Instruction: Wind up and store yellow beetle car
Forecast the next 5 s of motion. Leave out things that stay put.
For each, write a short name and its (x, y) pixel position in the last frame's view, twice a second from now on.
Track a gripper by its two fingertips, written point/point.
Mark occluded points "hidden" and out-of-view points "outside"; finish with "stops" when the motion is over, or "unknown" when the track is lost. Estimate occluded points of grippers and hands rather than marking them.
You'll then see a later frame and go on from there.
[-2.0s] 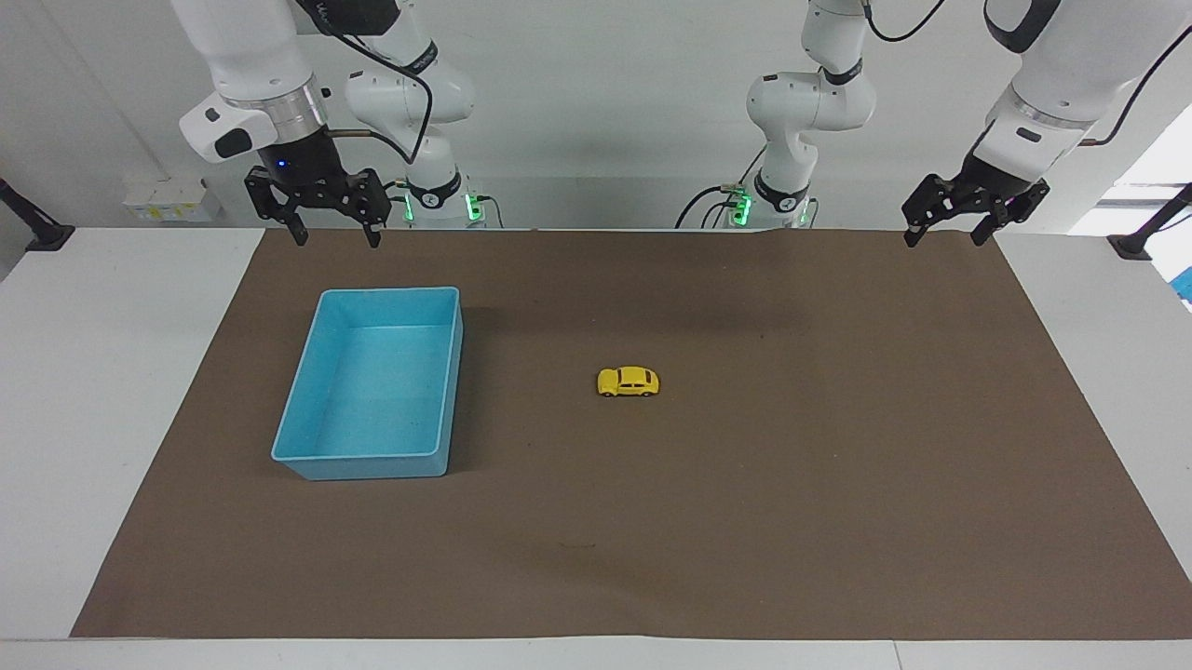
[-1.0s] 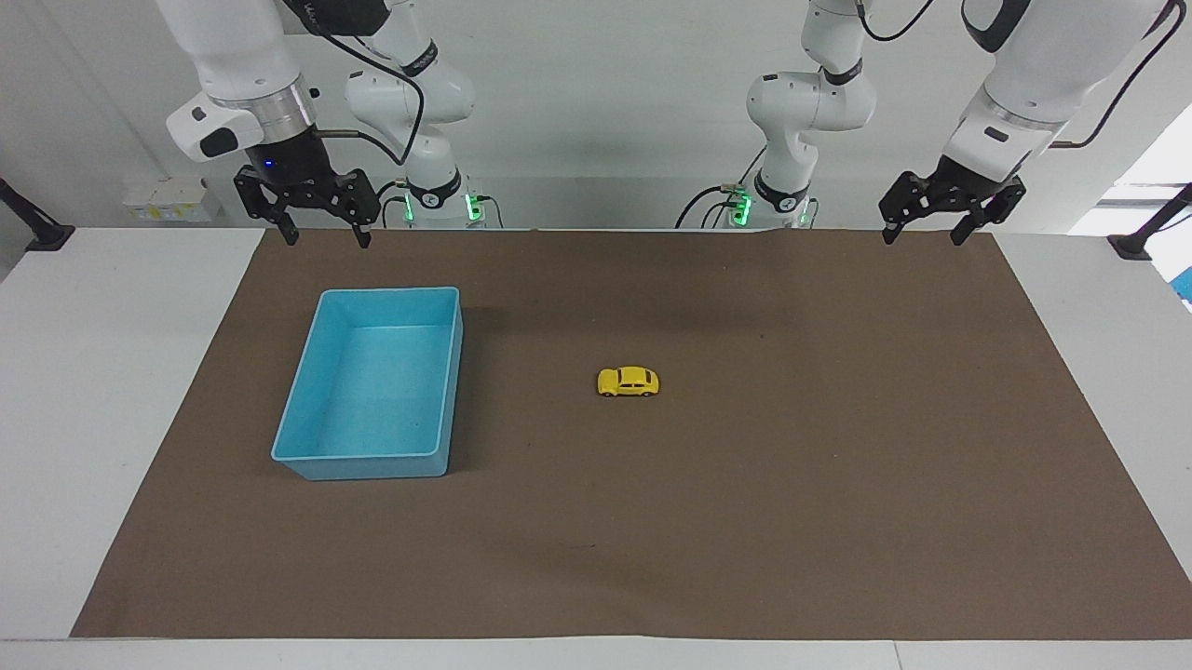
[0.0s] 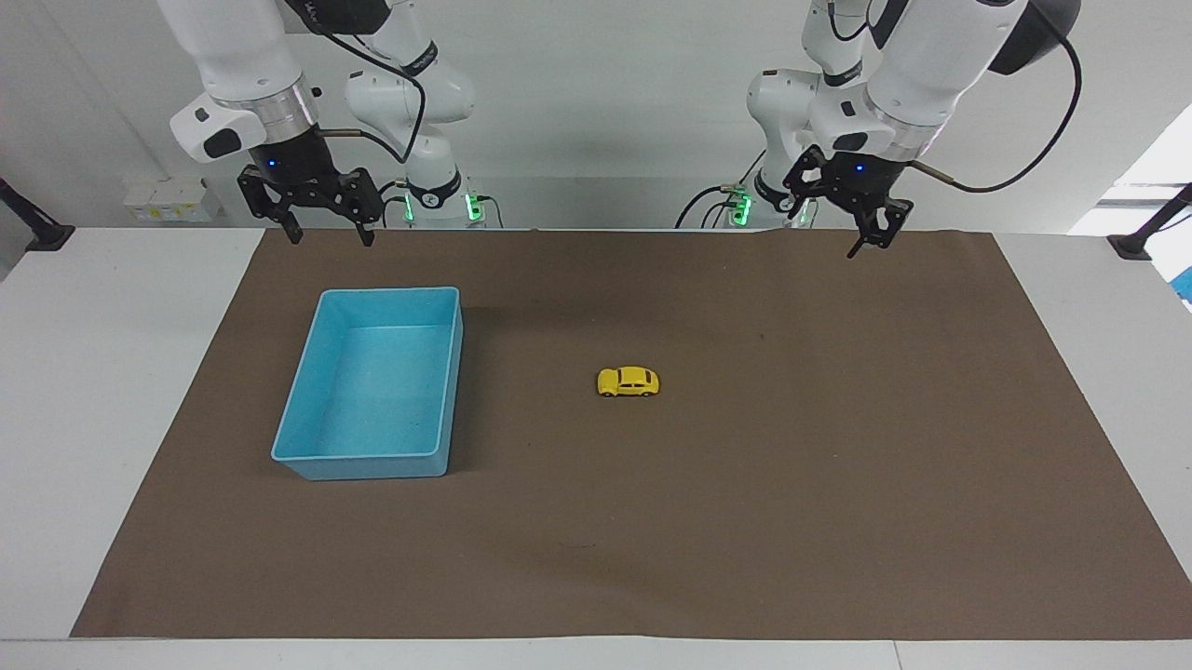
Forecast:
yellow beetle toy car: (628, 381) (628, 381) (628, 381) (628, 381) (628, 381) (628, 381) (628, 380) (635, 380) (674, 386) (712, 393) (721, 396)
robot's left gripper: (798, 217)/(853, 252) (763, 240)/(802, 284) (730, 285)/(755, 331) (672, 325)/(686, 369) (639, 335)/(649, 376) (626, 352)/(635, 390) (631, 368)/(635, 386) (638, 369)/(642, 386) (681, 376)/(686, 394) (719, 383)/(725, 402) (734, 385)/(742, 407)

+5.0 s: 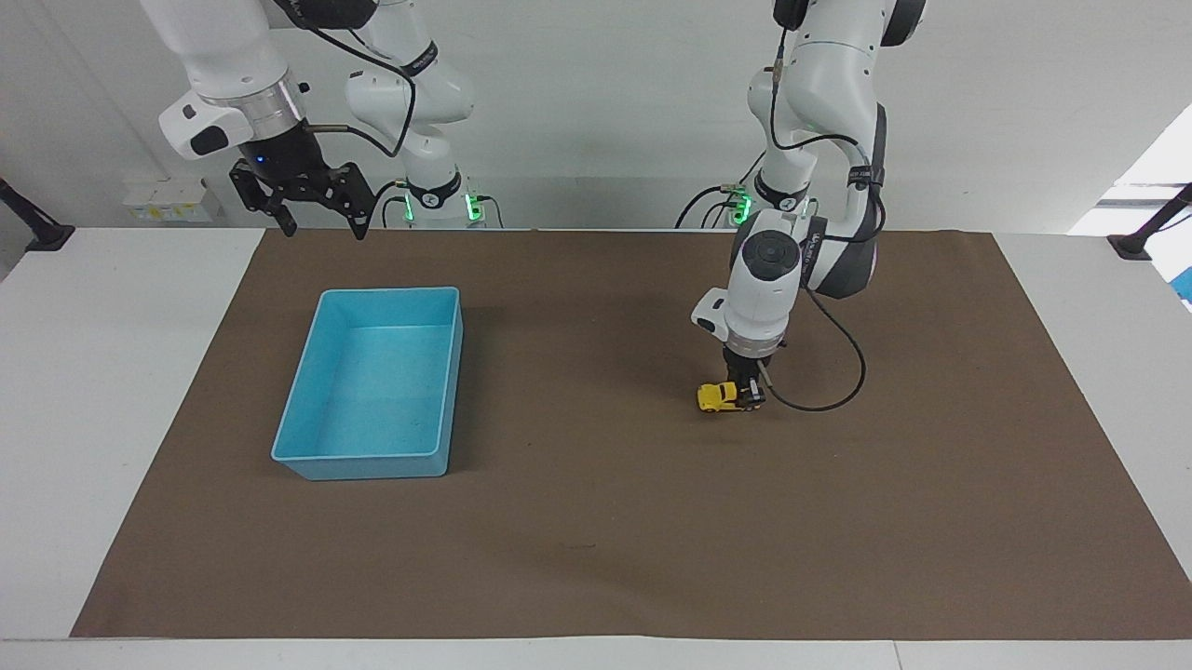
yellow beetle toy car: (728, 396) (626, 396) (521, 399) (488, 400) stops
robot's left gripper: (734, 385)/(741, 406) (737, 369)/(762, 409) (754, 364)/(804, 391) (820, 348)/(884, 361) (895, 302)/(964, 308) (913, 260)/(983, 264) (911, 251)/(980, 254) (935, 246)/(1003, 246) stops
robot's right gripper: (294, 231)/(359, 234) (294, 231)/(359, 234) (294, 231)/(359, 234) (294, 232)/(361, 232) (311, 238)/(378, 220) (339, 250)/(390, 213) (387, 287)/(419, 244) (449, 352)/(463, 305) (468, 373)/(477, 328) (482, 406)/(490, 363) (491, 413)/(495, 374)

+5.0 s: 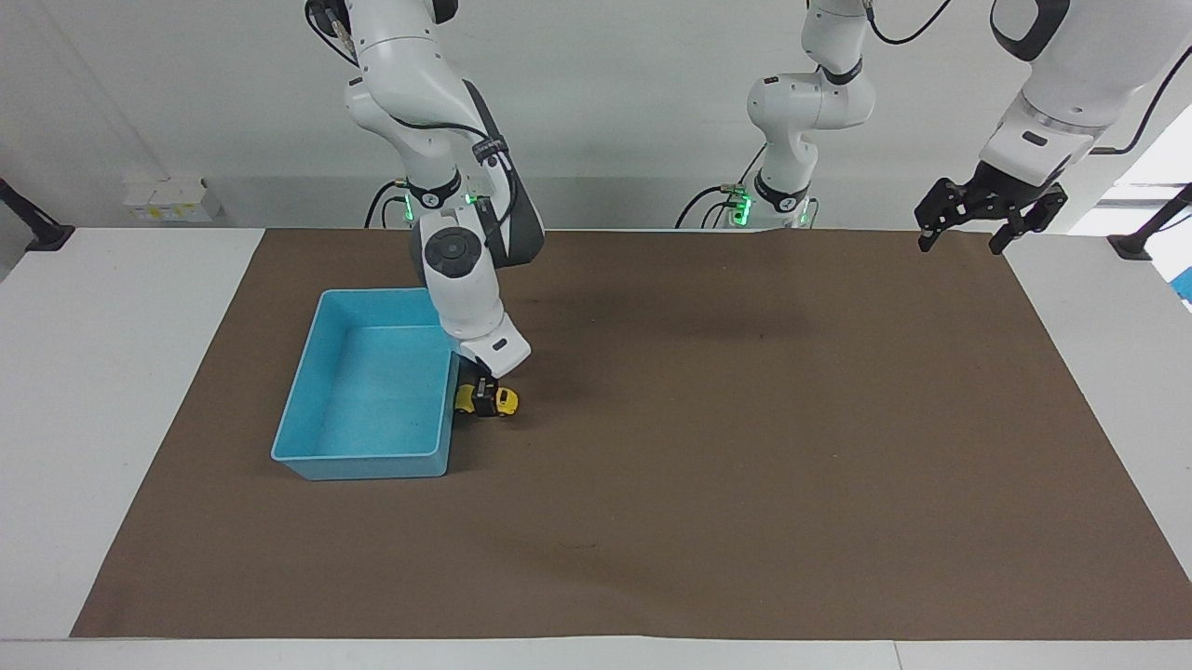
yellow beetle toy car: (486, 400) (486, 398) (505, 398) (511, 397) (509, 387) (482, 365) (425, 360) (385, 355) (385, 357) (389, 368) (390, 375)
robot's right gripper: (491, 413)/(496, 373) (488, 407)/(490, 387) (512, 407)/(515, 386) (513, 407)/(516, 386) (512, 397)/(514, 376) (485, 368)/(490, 346) (416, 368)/(420, 345) (388, 365)/(391, 342) (384, 366)/(388, 345) (390, 377)/(394, 357) (390, 383)/(393, 363)

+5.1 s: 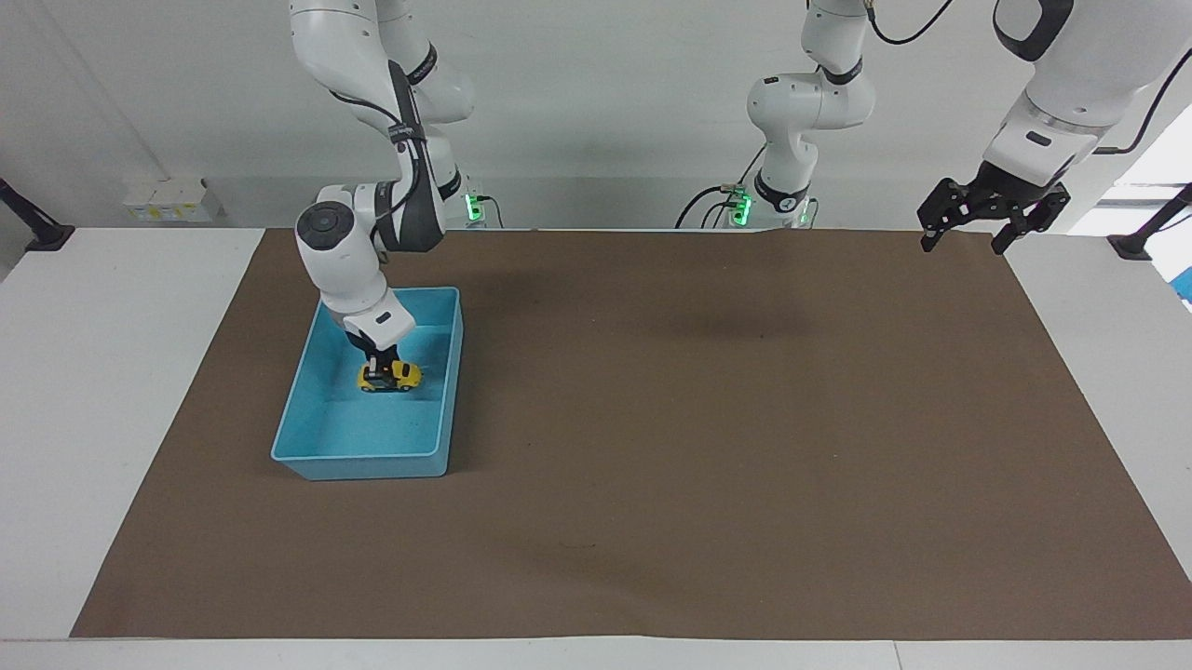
robot's right gripper: (391, 385)/(394, 365) (384, 393)/(390, 350) (366, 378)/(375, 331) (341, 355)/(361, 308) (324, 340)/(354, 295) (308, 327)/(352, 286) (287, 281)/(349, 253) (302, 232)/(369, 220) (293, 210)/(361, 206) (297, 210)/(366, 205) (304, 216)/(372, 211)

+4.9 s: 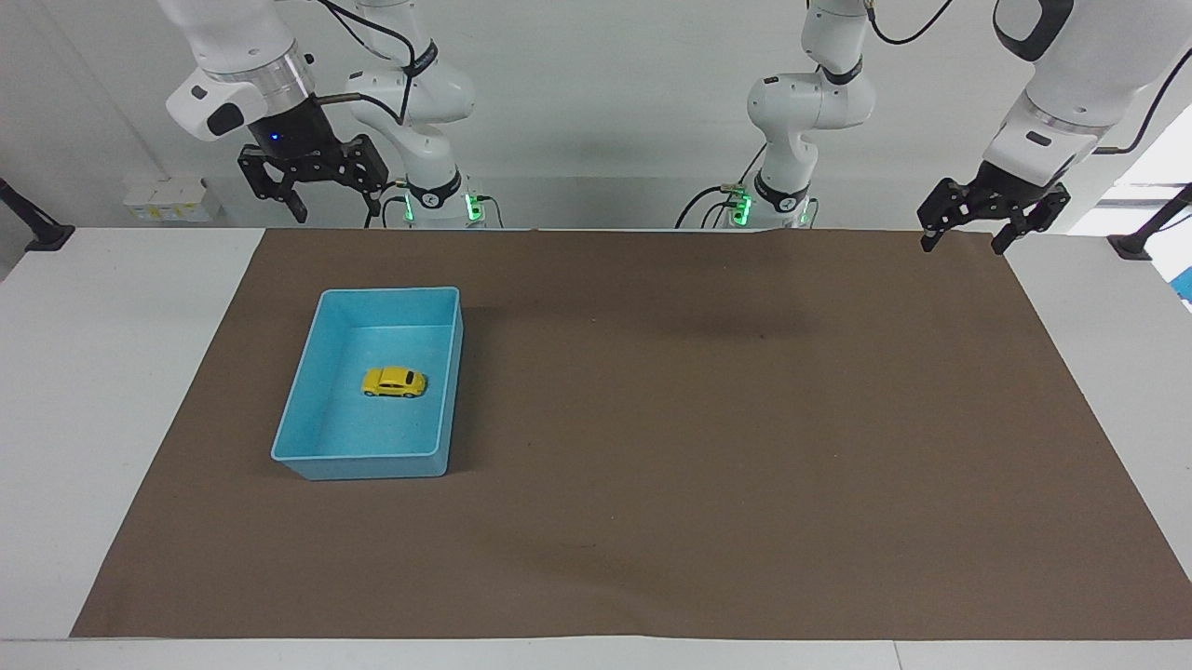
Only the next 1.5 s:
robot's right gripper: (305, 217)/(374, 211) (295, 215)/(364, 212) (289, 215)/(359, 212) (276, 210)/(348, 210)

